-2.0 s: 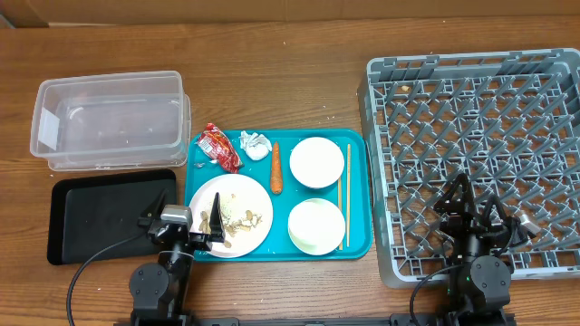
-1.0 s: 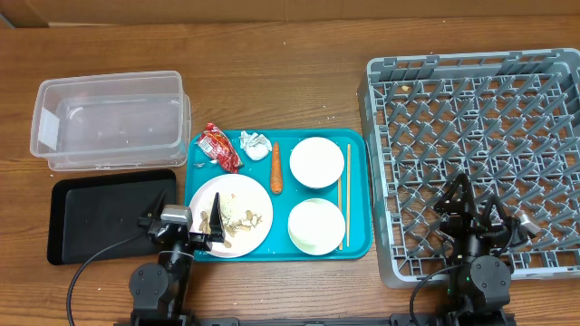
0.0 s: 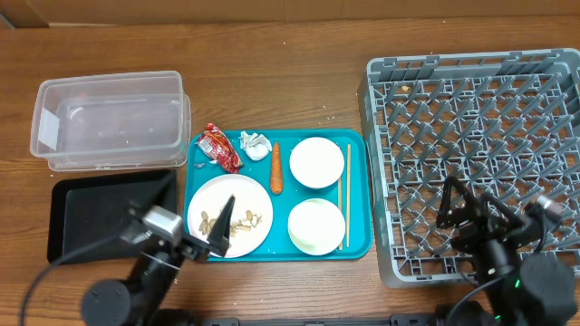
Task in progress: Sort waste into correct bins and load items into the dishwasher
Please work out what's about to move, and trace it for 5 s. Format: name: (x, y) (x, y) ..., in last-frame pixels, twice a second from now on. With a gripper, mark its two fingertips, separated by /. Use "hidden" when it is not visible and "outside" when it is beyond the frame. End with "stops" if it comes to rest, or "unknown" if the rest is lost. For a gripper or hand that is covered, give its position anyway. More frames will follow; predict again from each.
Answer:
white cup: (314, 223) (314, 223) (314, 223) (310, 219) (308, 217) (311, 221) (307, 215) (309, 165) (315, 140) (330, 145) (335, 148)
robot's left gripper: (177, 171)/(231, 196) (194, 114)/(241, 128) (248, 152)/(288, 162) (289, 188)/(309, 197) (294, 197)/(307, 203) (287, 201)/(300, 207) (288, 213)/(288, 213) (298, 156)/(298, 156) (297, 134)/(297, 134) (311, 136)/(311, 136) (321, 138)/(321, 138)
robot's right gripper: (449, 178)/(483, 193) (419, 147)/(462, 171) (413, 149)/(456, 171) (414, 150)/(457, 173) (414, 152)/(458, 175) (412, 153)/(456, 176) (413, 156)/(457, 179) (395, 153)/(435, 168) (355, 152)/(374, 136) (356, 169)/(360, 143) (349, 174)/(353, 147)

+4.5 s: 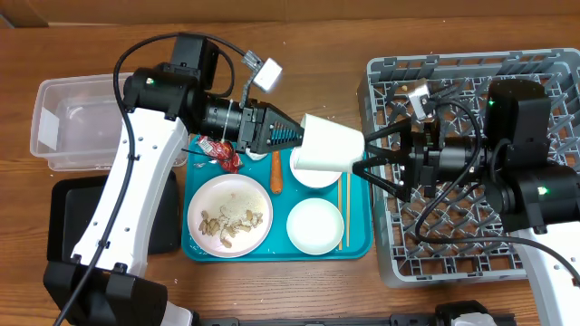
white cup: (330, 145) (335, 148) (346, 159) (374, 156) (454, 192) (436, 192) (418, 193) (404, 193) stops
robot's left gripper: (311, 136)/(311, 136) (321, 138)/(321, 138) (329, 145)/(329, 145) (307, 118)/(311, 130) (297, 114)/(303, 124) (296, 114)/(304, 124) (299, 123)/(313, 133) (264, 133)/(298, 141) (267, 160)/(294, 163) (186, 130)/(231, 124) (155, 156)/(210, 144)
robot's right gripper: (356, 169)/(360, 143) (349, 174)/(353, 147) (343, 176)/(350, 153) (372, 167)/(393, 155) (444, 191)/(475, 210) (414, 185)/(445, 198) (400, 181)/(442, 196) (420, 148)/(465, 168) (405, 159)/(444, 173) (322, 167)/(355, 168) (330, 163)/(352, 165)

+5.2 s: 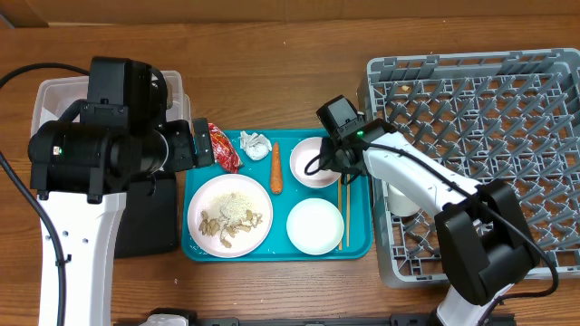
pink bowl: (316, 162) (364, 138) (412, 114) (449, 102) (470, 107) (484, 111) (486, 112) (486, 114) (470, 120) (444, 136) hidden
robot's right gripper: (328, 157)/(348, 160) (342, 166)/(342, 166) (389, 131)/(389, 131) (500, 120)/(501, 120) (505, 119)/(505, 119) (503, 116)/(503, 116) (501, 117)/(501, 117) (502, 117)/(503, 117) (463, 121)/(478, 118) (416, 135)/(450, 130) (339, 163)/(367, 159)

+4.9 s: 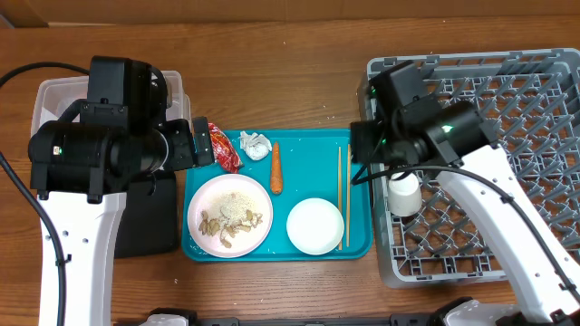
white bowl: (315, 226) (315, 226) (327, 190) (338, 154) (412, 122) (527, 92) (512, 107) (505, 121) hidden hidden (470, 133)
robot's right gripper: (352, 146)/(382, 144) (328, 211)/(351, 204) (340, 217)/(344, 216) (341, 176)/(341, 176) (504, 109)/(504, 109) (539, 105)/(539, 105) (525, 112)/(525, 112) (518, 128)/(518, 128) (475, 130)/(503, 124) (410, 121)/(466, 116) (330, 166)/(360, 163)

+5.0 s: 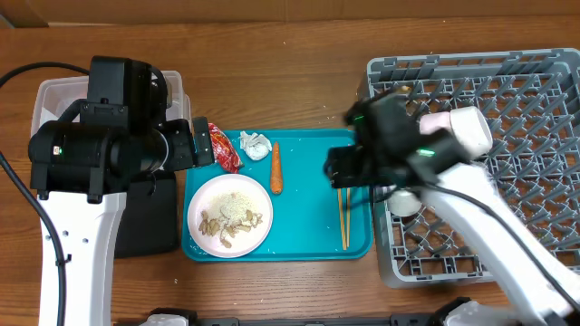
wooden chopstick: (340, 198) (340, 198) (337, 201) (349, 178) (381, 122) (394, 109) (395, 119) hidden hidden hidden hidden
wooden chopstick: (348, 196) (348, 196) (348, 196) (348, 196) (348, 196) (348, 196) (348, 196) (348, 196) (347, 197) (352, 180) (383, 106)
robot's right gripper: (327, 170)/(357, 167) (320, 190)/(342, 188) (331, 194)/(335, 193) (328, 168)/(328, 168) (383, 114)/(383, 114) (398, 105)/(398, 105) (377, 127)/(403, 126) (328, 188)/(349, 184) (336, 202)/(354, 199) (346, 200)/(347, 200) (384, 111)/(384, 111)

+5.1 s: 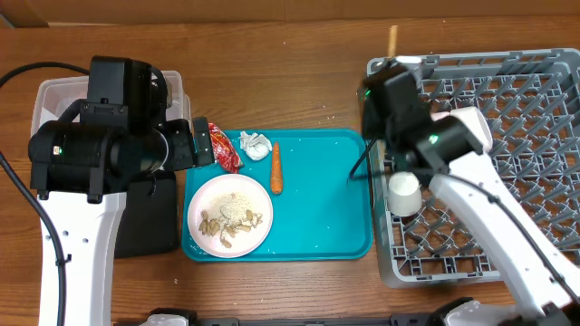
orange carrot: (276, 169) (276, 169) (276, 169) (276, 169) (276, 169) (276, 169) (276, 169) (276, 169) (273, 169) (236, 155) (162, 194)
robot's left gripper: (155, 155)/(210, 143) (155, 155)/(210, 143) (155, 155)/(210, 143) (155, 155)/(209, 143) (155, 155)/(209, 143) (156, 147)/(210, 135) (226, 149)/(273, 143) (264, 179)/(289, 176) (271, 179)/(280, 178) (236, 159)/(247, 157) (130, 202)/(139, 194)
robot's right gripper: (392, 107)/(392, 107) (394, 112)/(398, 112) (387, 110)/(413, 109) (420, 133)/(477, 135) (419, 147)/(476, 150) stops

